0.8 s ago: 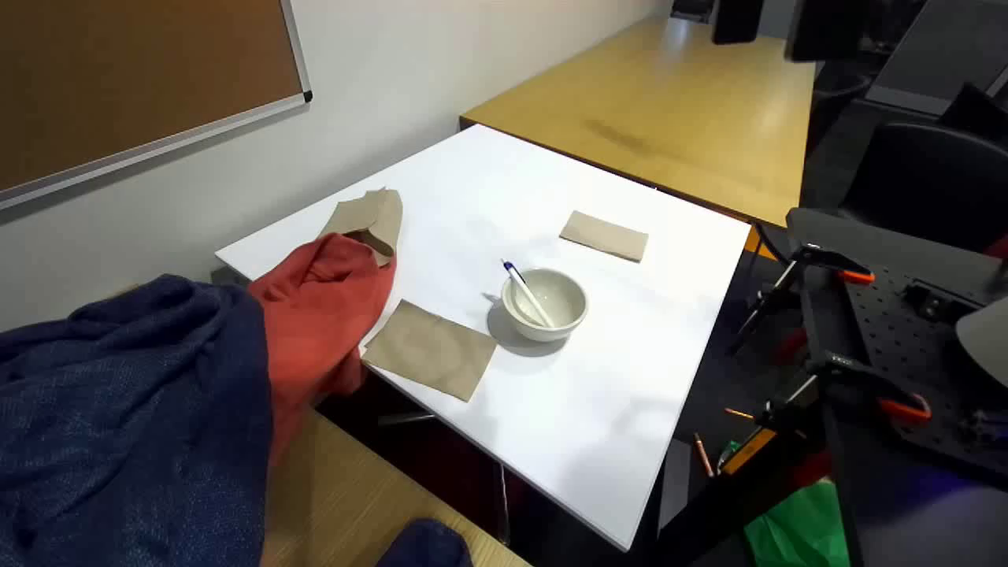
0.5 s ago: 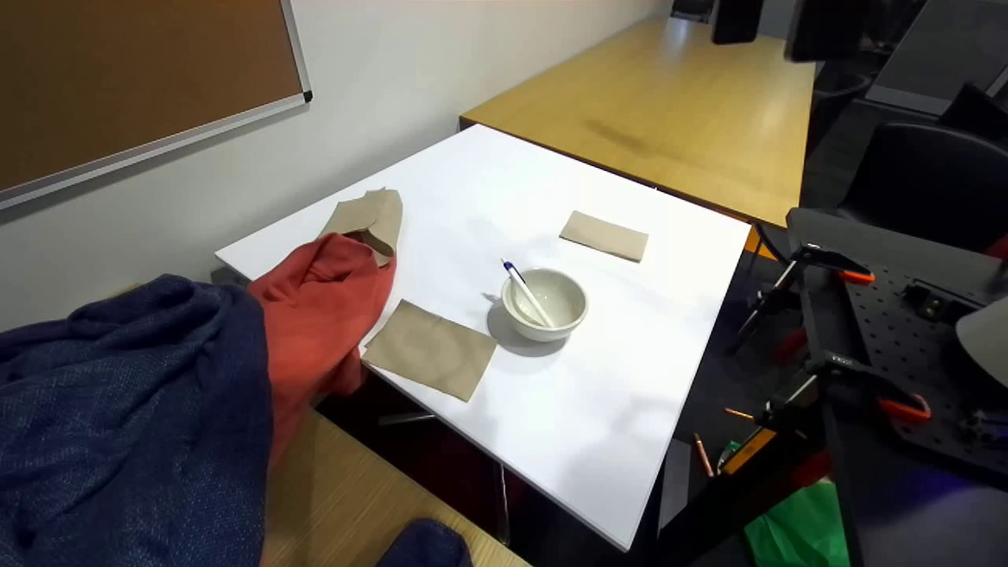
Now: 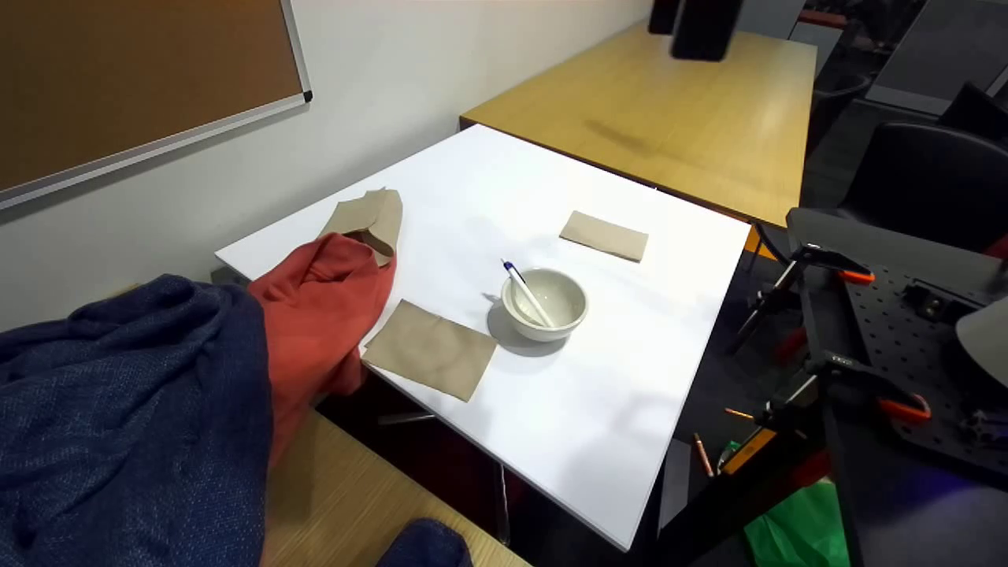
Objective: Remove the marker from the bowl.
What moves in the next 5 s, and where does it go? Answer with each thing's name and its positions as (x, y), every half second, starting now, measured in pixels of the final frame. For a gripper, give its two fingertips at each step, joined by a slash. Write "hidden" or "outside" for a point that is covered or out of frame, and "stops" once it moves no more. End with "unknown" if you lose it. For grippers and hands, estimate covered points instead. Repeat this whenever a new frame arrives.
gripper: (659, 34)/(690, 54) (604, 42)/(571, 69) (610, 85)/(562, 104) (602, 144)/(556, 164) (606, 196)/(564, 220) (606, 208)/(564, 234) (606, 227)/(565, 254) (593, 249)/(556, 277) (580, 266)/(545, 293) (561, 278)/(540, 295) (551, 287)/(531, 301)

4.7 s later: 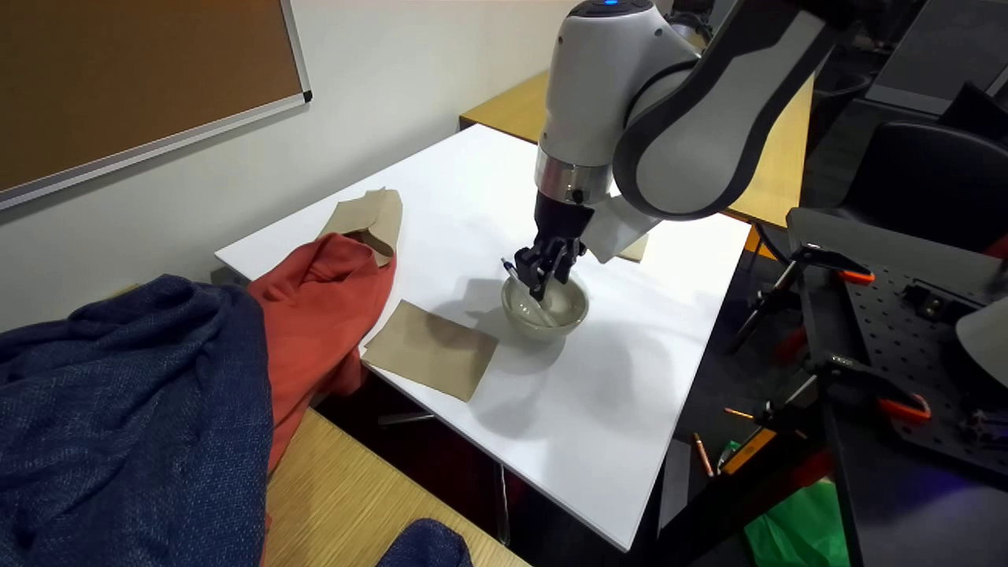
white marker with blue cap: (529, 294) (529, 293) (529, 292) (523, 275) (534, 209) (560, 175) (586, 187) (591, 219) (580, 238) (567, 257) (556, 274)
gripper: (558, 279)/(536, 296) (547, 291)/(531, 303) (537, 298)/(532, 302) (530, 281)/(524, 285) (539, 218)/(533, 221) (564, 180)/(558, 183) (591, 195)/(585, 198) (594, 226)/(588, 228) (587, 243)/(580, 247) (590, 236)/(561, 250) (592, 230)/(554, 249)

